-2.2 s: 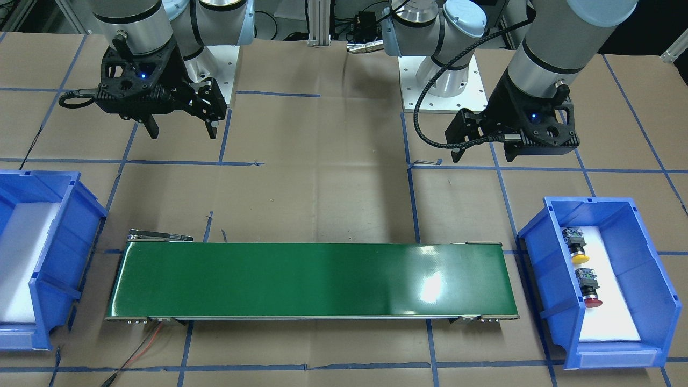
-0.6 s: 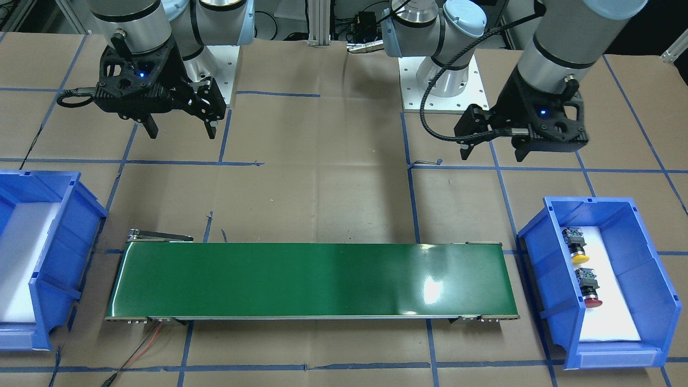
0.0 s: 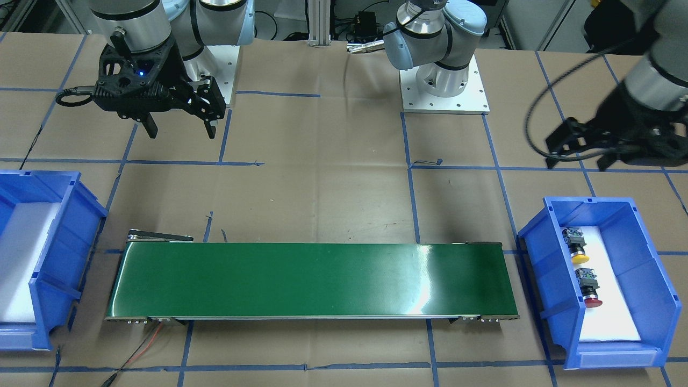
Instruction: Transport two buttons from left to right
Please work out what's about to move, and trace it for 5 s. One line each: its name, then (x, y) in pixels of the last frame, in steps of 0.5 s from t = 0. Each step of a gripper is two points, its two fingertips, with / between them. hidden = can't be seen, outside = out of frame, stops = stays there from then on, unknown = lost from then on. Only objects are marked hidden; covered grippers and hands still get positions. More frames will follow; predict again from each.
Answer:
yellow push button: (575, 245) (575, 245) (575, 245) (575, 245) (575, 245) (583, 246) (591, 246) (620, 234) (580, 242) (541, 249) (505, 256)
robot's left gripper: (593, 168)/(545, 166) (641, 188)/(599, 188) (633, 223)/(594, 223) (605, 236)/(569, 236) (590, 242)/(556, 242) (579, 245)/(561, 245) (592, 246)/(577, 246) (628, 232)/(610, 232) (629, 232)/(609, 232) (567, 244)/(547, 244) (506, 249)/(488, 250)

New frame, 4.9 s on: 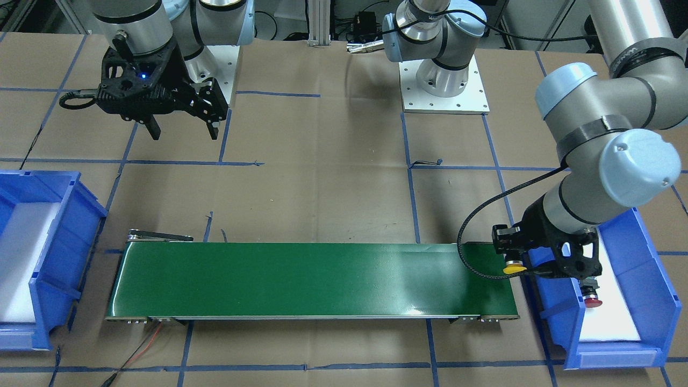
yellow push button: (511, 255) (488, 259) (466, 262) (452, 263) (442, 262) (431, 262) (421, 262) (410, 262) (400, 262) (390, 262) (380, 262)
robot's left gripper: (518, 249)/(499, 249) (482, 256)/(465, 257) (474, 256)/(451, 259) (494, 255)/(453, 261) (525, 237)/(478, 243) (567, 229)/(516, 233) (635, 233)/(586, 234) (665, 248)/(618, 246) (653, 277)/(610, 275) (625, 286)/(585, 284) (609, 286)/(570, 285)

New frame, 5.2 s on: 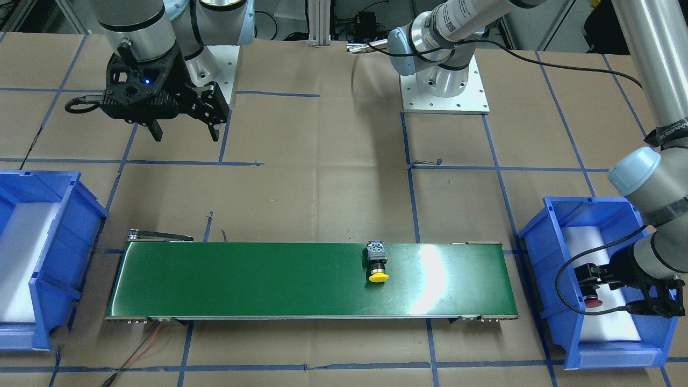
yellow push button: (377, 262) (364, 262) (352, 262) (342, 262) (333, 262) (322, 262) (310, 262) (299, 262) (286, 262) (272, 262) (258, 262)
red push button: (588, 287) (594, 288) (599, 285) (601, 275) (603, 264) (585, 261) (537, 268) (490, 274) (461, 277) (449, 277) (436, 276)
robot's left gripper: (608, 286)/(571, 285) (606, 289)/(579, 289) (615, 288)/(598, 288) (652, 260)/(632, 260) (631, 252)/(611, 253) (544, 262)/(526, 266) (494, 274)/(476, 278) (478, 275)/(461, 279) (500, 269)/(460, 277) (511, 215)/(465, 222) (506, 157)/(457, 161)
robot's right gripper: (215, 139)/(163, 138) (215, 139)/(163, 138) (215, 140)/(163, 140) (215, 140)/(164, 140) (214, 140)/(162, 140) (215, 140)/(163, 140) (215, 141)/(163, 140) (215, 141)/(163, 141) (215, 141)/(163, 141) (214, 149)/(162, 149) (214, 209)/(162, 210)

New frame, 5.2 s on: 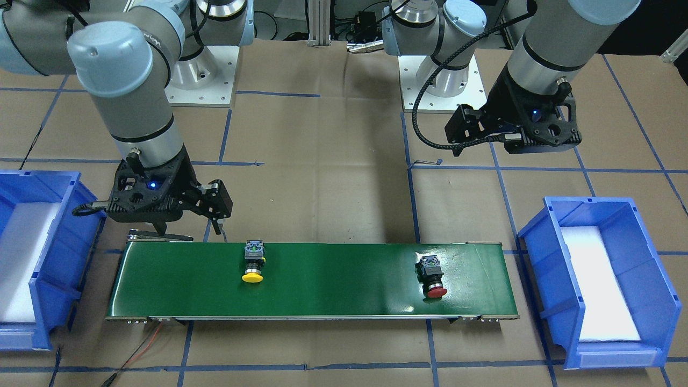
yellow push button: (254, 262) (241, 262) (229, 262) (216, 263) (194, 264) (145, 265) (109, 266) hidden hidden hidden hidden
red push button: (432, 276) (420, 276) (408, 276) (397, 276) (385, 276) (373, 276) (362, 276) (353, 276) (343, 276) (332, 276) (318, 276)
robot's right gripper: (217, 227)/(166, 228) (226, 255)/(179, 255) (227, 258)/(180, 257) (232, 260)/(189, 259) (230, 258)/(193, 256) (198, 251)/(178, 250) (94, 252)/(69, 253) outside outside (32, 222)/(11, 224) (50, 222)/(31, 225)

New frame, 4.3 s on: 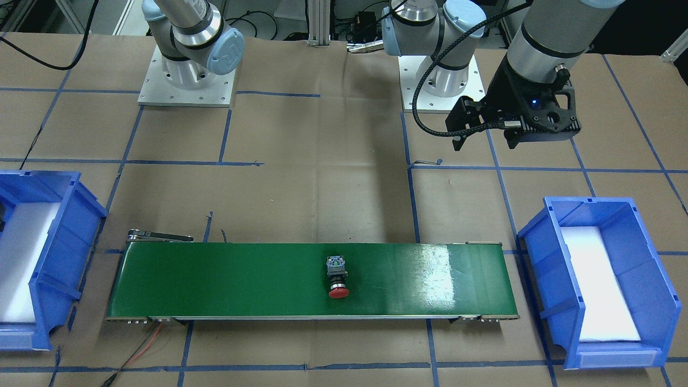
red push button: (338, 276) (324, 276) (310, 276) (298, 276) (287, 276) (276, 276) (265, 276) (253, 277) (242, 277) (230, 277) (222, 278)
robot's right gripper: (19, 224)/outside (44, 222)/(25, 224) (53, 222)/(34, 224) (57, 219)/(14, 223) (21, 224)/outside (29, 227)/outside (170, 237)/(111, 236) (229, 245)/(176, 245) (239, 262)/(191, 262) (245, 260)/(201, 260) (241, 271)/(205, 271)

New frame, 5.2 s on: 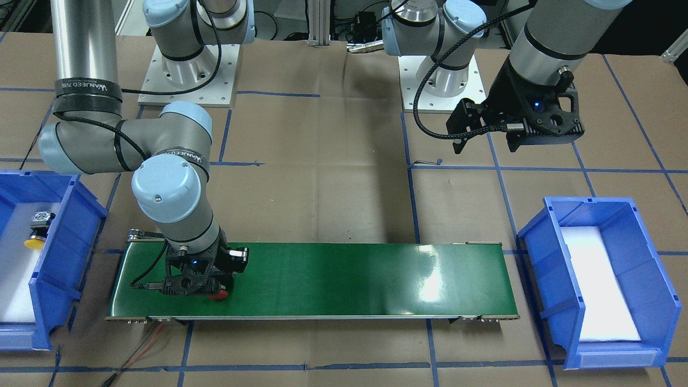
red push button: (219, 278) (113, 270) (7, 261) hidden hidden hidden (20, 281) stops
robot's right gripper: (234, 274)/(206, 273) (183, 268)/(161, 267) (40, 252)/(13, 251) outside (9, 288)/outside (31, 284)/(8, 286) (39, 277)/(17, 278) (38, 274)/outside outside (19, 234)/outside (131, 177)/(74, 173)

